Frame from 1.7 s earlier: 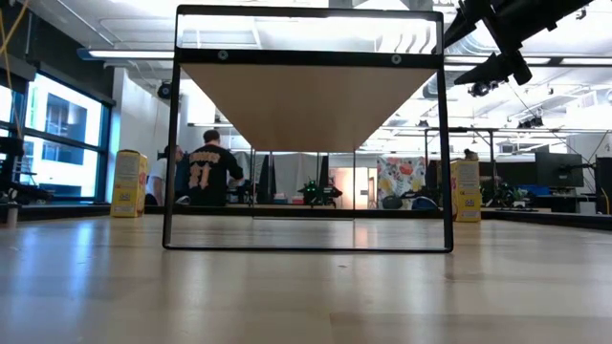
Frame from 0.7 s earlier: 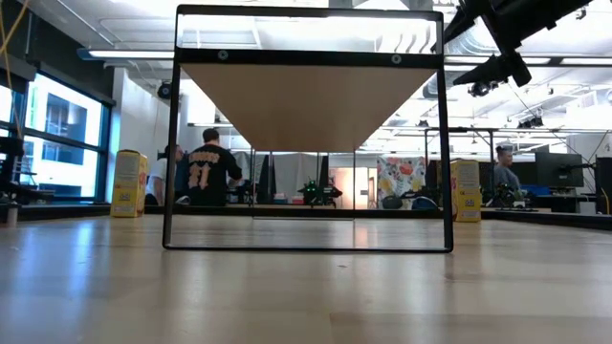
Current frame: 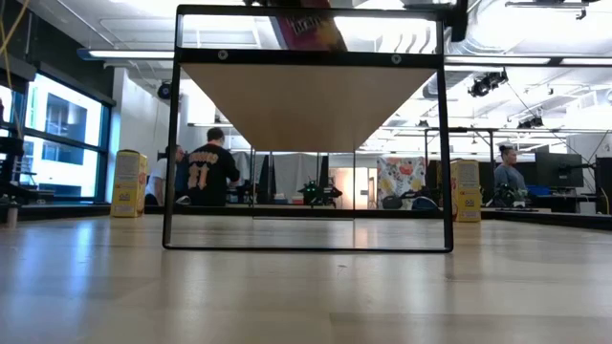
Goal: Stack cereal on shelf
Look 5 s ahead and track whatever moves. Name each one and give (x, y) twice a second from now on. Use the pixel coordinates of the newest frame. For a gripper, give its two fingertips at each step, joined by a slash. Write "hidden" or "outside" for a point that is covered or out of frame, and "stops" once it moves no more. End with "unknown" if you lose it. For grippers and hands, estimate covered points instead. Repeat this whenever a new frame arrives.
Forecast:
purple Raisin Bran cereal box: (310, 31) (300, 42) (291, 54) stops
robot's left gripper: (297, 24)/(300, 19) (300, 39)/(303, 35) (301, 41)/(309, 29) outside outside (235, 5)/(235, 5) (232, 20)/(232, 20) (229, 24)/(229, 24) (220, 15)/(220, 15) (227, 27)/(227, 27) (226, 28)/(226, 28)
robot's right gripper: outside/(403, 4) outside outside outside outside/(369, 18) (322, 83)/(322, 84) (298, 105)/(298, 105) (296, 95)/(296, 95) (327, 33)/(327, 33) (300, 92)/(300, 92) (298, 90)/(298, 90)

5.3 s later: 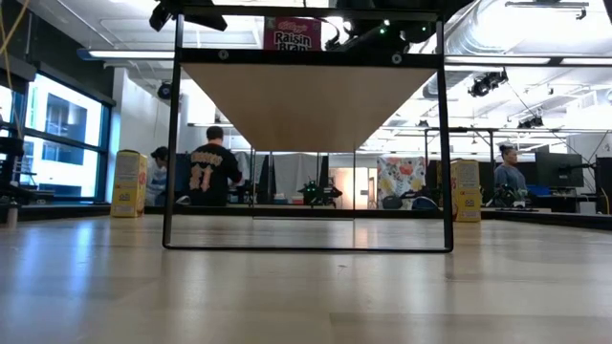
robot's right gripper: (291, 94)/(291, 94) (306, 88)/(306, 88) (298, 84)/(298, 84) (294, 79)/(294, 79) (289, 72)/(289, 72) (309, 8)/(309, 8) outside outside outside outside (299, 27)/(291, 57)

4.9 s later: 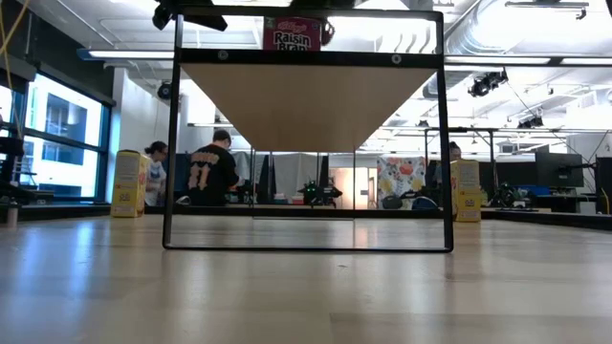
purple Raisin Bran cereal box: (292, 54) (292, 54) (321, 54) (333, 54) (345, 54) (352, 54) hidden hidden hidden hidden hidden
robot's right gripper: (295, 5)/(287, 39) (299, 42)/(293, 65) (327, 49)/(323, 58) (358, 51)/(362, 55) (375, 57)/(380, 62) (335, 50)/(342, 57) (322, 84)/(332, 89) (332, 94)/(342, 97) (323, 89)/(337, 95) (316, 73)/(340, 86) (345, 33)/(364, 46)

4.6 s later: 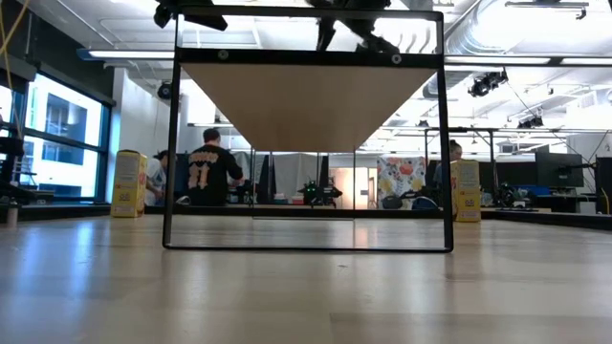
robot's left gripper: (226, 28)/(226, 28) (226, 28)/(226, 28) (226, 27)/(227, 27) (226, 27)/(227, 27) (226, 27)/(226, 27) (183, 66)/(195, 63) (134, 117)/(164, 116) (123, 133)/(154, 132) (124, 156)/(154, 157) (118, 170)/(146, 172) (127, 170)/(141, 171)
robot's right gripper: (317, 64)/(340, 78) (362, 41)/(378, 50) (357, 91)/(358, 91) (343, 97)/(343, 97) (346, 87)/(346, 87) (377, 74)/(377, 74) stops

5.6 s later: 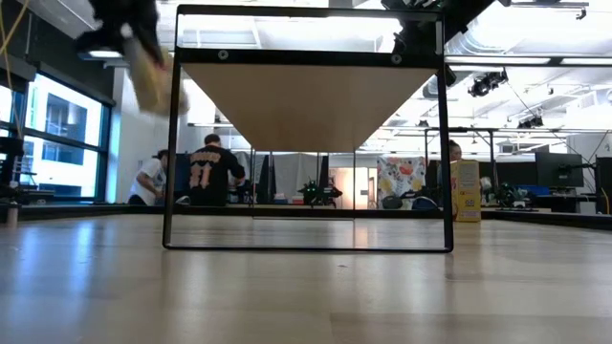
yellow cereal box: (156, 77) (230, 13) (240, 27) (249, 40) (255, 57) (257, 57) (267, 57) stops
robot's left gripper: (150, 75)/(161, 69) (214, 4)/outside (243, 43)/(259, 36) (245, 52)/(261, 46) (247, 59)/(271, 51) (240, 39)/(265, 28) (205, 2)/outside (223, 65)/(223, 65) (251, 83)/(251, 83) stops

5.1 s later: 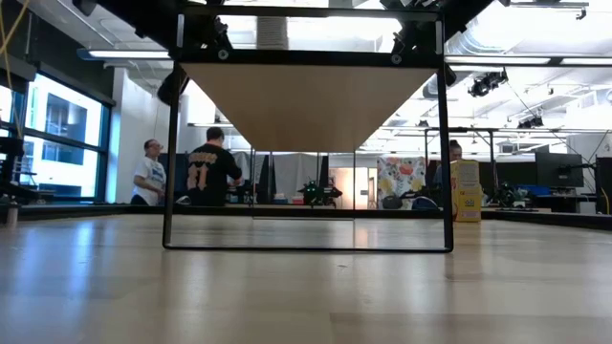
yellow cereal box: (463, 191) (463, 191) (463, 191) (463, 191) (463, 191) (463, 191) (463, 191) (464, 188) (442, 108) (401, 5) (361, 10)
robot's left gripper: (255, 81)/(255, 81) (259, 82)/(259, 82) (253, 72)/(253, 72) (208, 42)/(208, 42) stops
robot's right gripper: (379, 78)/(379, 78) (379, 78)/(379, 78) (388, 72)/(388, 72) (413, 92)/(426, 100) (434, 131)/(470, 132) (436, 168)/(474, 163) (443, 176)/(472, 174) (453, 177)/(465, 175) (444, 125)/(452, 128) outside outside

